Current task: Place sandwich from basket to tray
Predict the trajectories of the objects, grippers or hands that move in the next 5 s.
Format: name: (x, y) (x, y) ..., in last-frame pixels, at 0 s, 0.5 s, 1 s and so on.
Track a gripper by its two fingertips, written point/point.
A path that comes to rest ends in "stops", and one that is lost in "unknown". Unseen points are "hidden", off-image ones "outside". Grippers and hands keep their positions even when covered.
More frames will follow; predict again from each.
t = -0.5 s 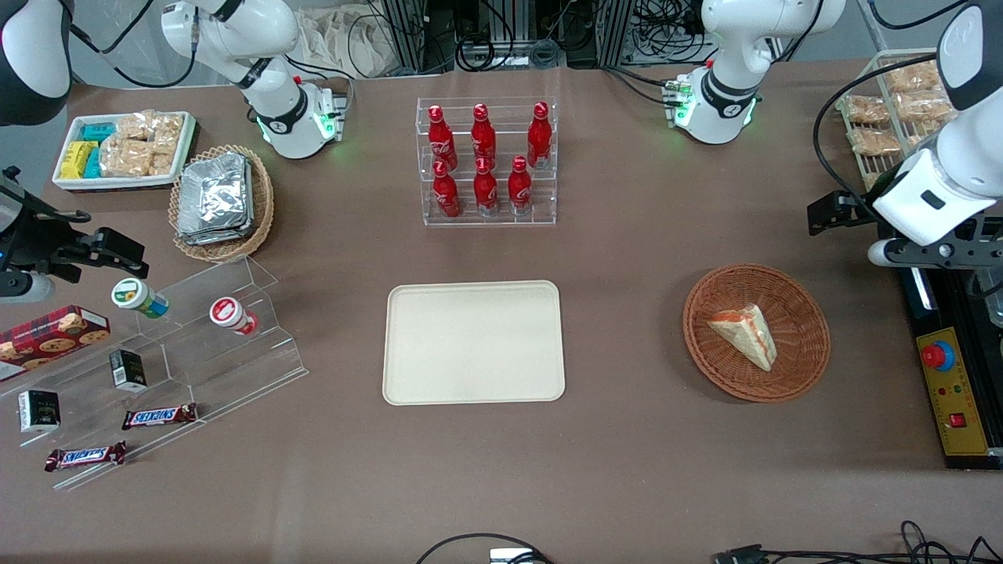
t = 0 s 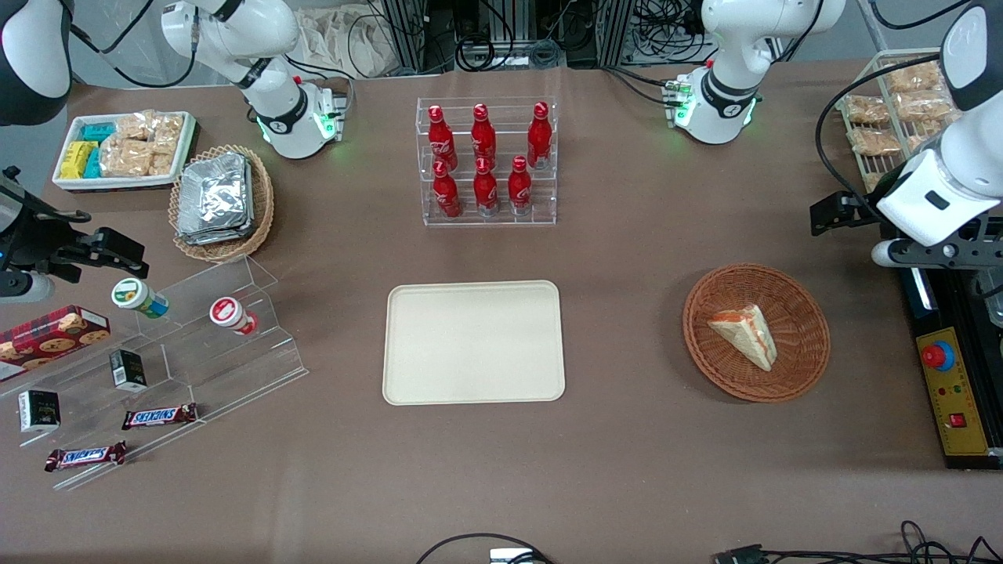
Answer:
wrapped triangular sandwich: (746, 334) (746, 334) (746, 334) (746, 334) (746, 334) (746, 334) (717, 329) (680, 323) (614, 324) (576, 330) (563, 336)
gripper: (816, 230)/(879, 231) (815, 244)/(876, 244) (796, 299)/(845, 288) (758, 329)/(795, 306) (739, 339)/(772, 315) (736, 338)/(756, 323) (747, 329)/(757, 323) (698, 313)/(706, 313) (610, 321)/(618, 322) (552, 329)/(559, 331) (547, 335)/(555, 337)

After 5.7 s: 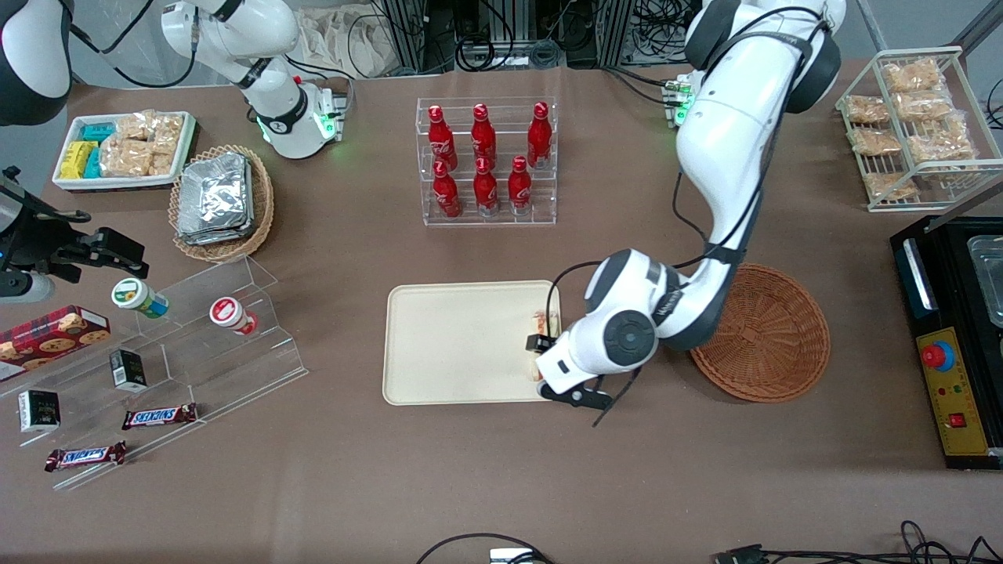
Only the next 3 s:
gripper: (538, 348)/(581, 356) (654, 332)/(706, 335) (825, 253)/(884, 250) (820, 215)/(880, 209) stops

